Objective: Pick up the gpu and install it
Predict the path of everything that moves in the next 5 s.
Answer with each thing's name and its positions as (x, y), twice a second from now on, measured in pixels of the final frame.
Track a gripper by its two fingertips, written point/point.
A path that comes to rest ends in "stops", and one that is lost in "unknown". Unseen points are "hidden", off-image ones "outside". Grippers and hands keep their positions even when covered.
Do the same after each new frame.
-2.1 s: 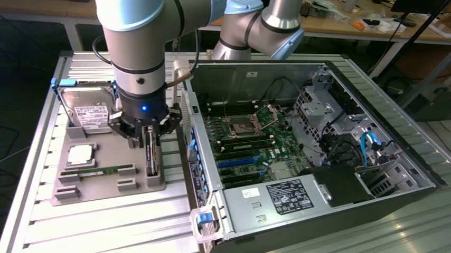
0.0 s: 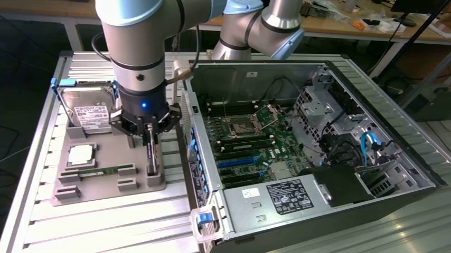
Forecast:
graphics card: (151, 148) (151, 147) (151, 144) (150, 142) (150, 139) (149, 136) (149, 132) (148, 128) (148, 123) (148, 118) (148, 113)
gripper: (155, 138)/(146, 140) (154, 137)/(146, 138) (154, 134)/(146, 135) (154, 132)/(145, 133) (154, 129)/(145, 130) (153, 126)/(144, 127) (153, 122)/(144, 123) (153, 118)/(143, 119) (152, 114)/(143, 115) (152, 110)/(142, 111) (152, 106)/(142, 107)

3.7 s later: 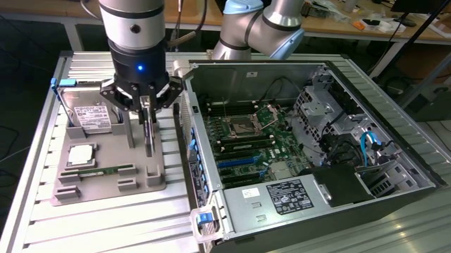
graphics card: (148, 126) (148, 121) (148, 116) (148, 112) (147, 107) (147, 102) (147, 96) (147, 90) (147, 84) (149, 77) (158, 72)
gripper: (152, 117)/(143, 118) (152, 113)/(143, 114) (152, 108)/(142, 109) (152, 105)/(142, 106) (152, 101)/(142, 102) (152, 95)/(142, 96) (152, 89)/(141, 90) (151, 83)/(141, 84) (151, 77)/(140, 78) (150, 69)/(139, 69) (162, 68)/(151, 68)

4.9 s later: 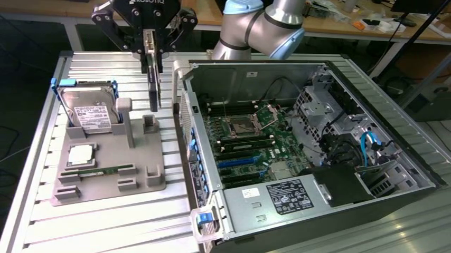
graphics card: (152, 72) (180, 72) (208, 72) (229, 72) (237, 72) (244, 72) (249, 72) (253, 72) (256, 72) (260, 72) (263, 72)
gripper: (159, 68)/(147, 69) (179, 67)/(168, 68) (212, 66)/(202, 67) (231, 65)/(221, 66) (238, 65)/(229, 66) (244, 65)/(235, 65) (250, 65)/(241, 65) (256, 64)/(248, 65) (264, 64)/(255, 65) stops

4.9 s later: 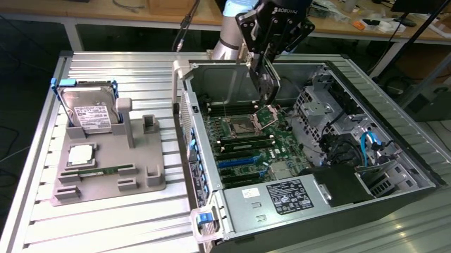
gripper: (265, 64)/(256, 65) (266, 64)/(258, 65) (268, 64)/(260, 65) (268, 63)/(261, 65) (269, 63)/(262, 65) (269, 63)/(262, 65) stops

